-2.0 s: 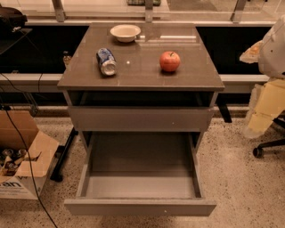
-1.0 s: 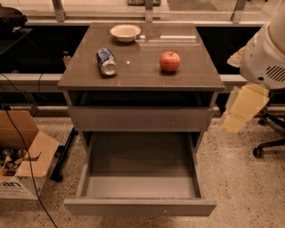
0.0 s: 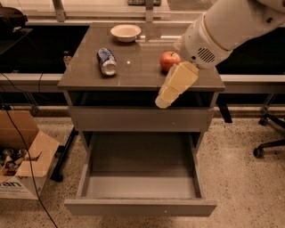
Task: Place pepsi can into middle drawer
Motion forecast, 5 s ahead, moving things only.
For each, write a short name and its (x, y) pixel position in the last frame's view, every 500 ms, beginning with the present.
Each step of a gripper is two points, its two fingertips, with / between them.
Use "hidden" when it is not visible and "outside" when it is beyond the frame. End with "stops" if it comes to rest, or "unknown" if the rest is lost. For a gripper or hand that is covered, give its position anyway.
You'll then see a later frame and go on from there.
robot gripper with yellow fingers: (160, 104)/(174, 45) (157, 105)/(171, 47) (144, 107)/(159, 51) (120, 104)/(135, 55) (109, 103)/(126, 57) (106, 101)/(125, 57) (103, 96)/(124, 54) (103, 88)/(124, 52) (101, 82)/(124, 49) (96, 78)/(118, 47) (91, 73)/(112, 47)

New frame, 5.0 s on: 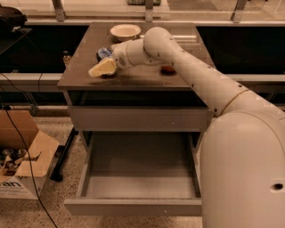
blue pepsi can: (106, 61) (107, 59) (107, 56) (106, 62) (102, 84) (109, 120) (122, 144) (127, 150) (127, 150) (131, 151) (140, 155)
robot gripper with yellow fingers: (91, 73)/(112, 47) (96, 70)/(113, 48) (102, 66)/(114, 49) (104, 72)/(115, 56) (101, 97)/(112, 77) (109, 134)/(120, 111) (122, 156)/(132, 135) (127, 162)/(137, 142) (128, 161)/(137, 144) (131, 161)/(140, 146) (141, 163)/(149, 150)

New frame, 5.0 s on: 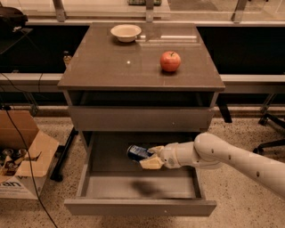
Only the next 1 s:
blue pepsi can: (140, 155) (147, 159) (153, 167)
robot gripper with yellow fingers: (141, 163)/(149, 150) (148, 166)/(155, 155) (153, 173)/(160, 163)

